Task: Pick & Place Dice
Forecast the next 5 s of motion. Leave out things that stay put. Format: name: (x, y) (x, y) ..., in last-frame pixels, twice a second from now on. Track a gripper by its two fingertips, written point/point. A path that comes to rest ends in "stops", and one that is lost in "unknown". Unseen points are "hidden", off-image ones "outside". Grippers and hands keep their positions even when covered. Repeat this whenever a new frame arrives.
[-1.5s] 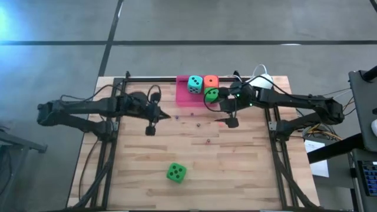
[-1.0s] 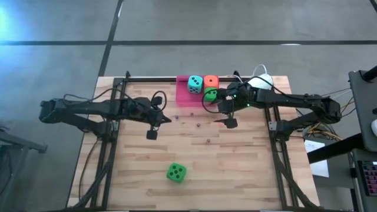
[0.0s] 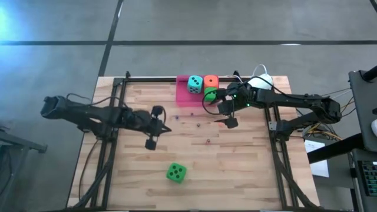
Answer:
robot's left gripper: (171, 130)/(171, 130) (171, 139)/(171, 140) (169, 150)/(169, 150) (169, 155)/(169, 155) (170, 153)/(165, 166) (174, 154)/(169, 169) (179, 161)/(174, 178) (179, 161)/(174, 178) (179, 162)/(174, 179) (180, 163)/(175, 179) (178, 160)/(174, 177)

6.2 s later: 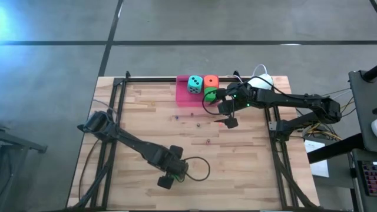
large green die: (176, 173) (176, 173) (176, 173) (178, 165) (178, 163) (180, 158) (184, 137) (184, 112) (186, 95) (190, 85) (188, 87)
robot's left gripper: (178, 162)/(173, 178) (179, 162)/(173, 178) (179, 162)/(174, 177) (180, 152)/(176, 167) (181, 154)/(178, 169) (182, 149)/(179, 163) (183, 132)/(184, 145) (181, 107)/(183, 120) (181, 88)/(184, 100) (186, 79)/(190, 92) (184, 81)/(187, 93)

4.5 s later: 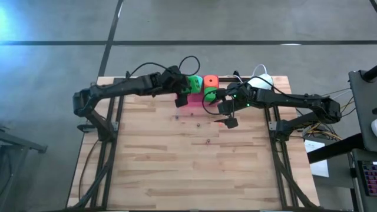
large green die: (190, 85) (188, 87) (188, 91) (191, 93) (193, 95) stops
robot's left gripper: (186, 79)/(190, 92) (184, 81)/(187, 93) (183, 85)/(186, 97) (187, 89)/(189, 100) (190, 88)/(192, 100) (190, 89)/(192, 102) (191, 86)/(193, 98) (178, 88)/(180, 101) (165, 99)/(167, 110) (160, 100)/(163, 110) (151, 96)/(155, 100)

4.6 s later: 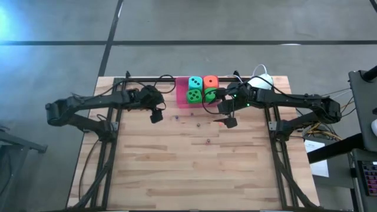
robot's left gripper: (160, 99)/(163, 109) (149, 95)/(152, 99) (152, 97)/(154, 100) (152, 99)/(154, 102) (152, 100)/(154, 103) (152, 101)/(154, 103) (152, 101)/(153, 103) (159, 92)/(160, 94) (174, 86)/(175, 88) (180, 86)/(181, 89) (178, 86)/(182, 91)

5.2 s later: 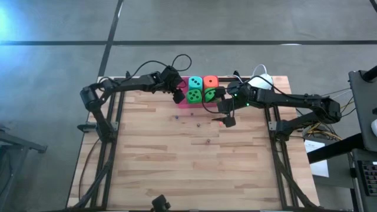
robot's left gripper: (178, 85)/(182, 91) (176, 104)/(177, 113) (177, 114)/(177, 122) (177, 114)/(177, 121) (177, 113)/(178, 119) (176, 114)/(176, 119) (178, 114)/(178, 118) stops

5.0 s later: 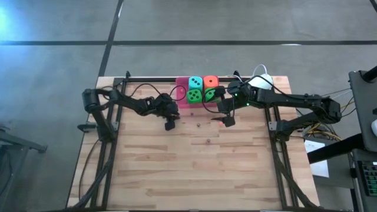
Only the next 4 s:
robot's left gripper: (179, 117)/(179, 120) (177, 116)/(178, 120) (177, 116)/(178, 120) (177, 117)/(178, 119) (183, 109)/(183, 111) (184, 97)/(185, 98) (181, 95)/(183, 98) (181, 92)/(184, 98) (177, 97)/(180, 106)

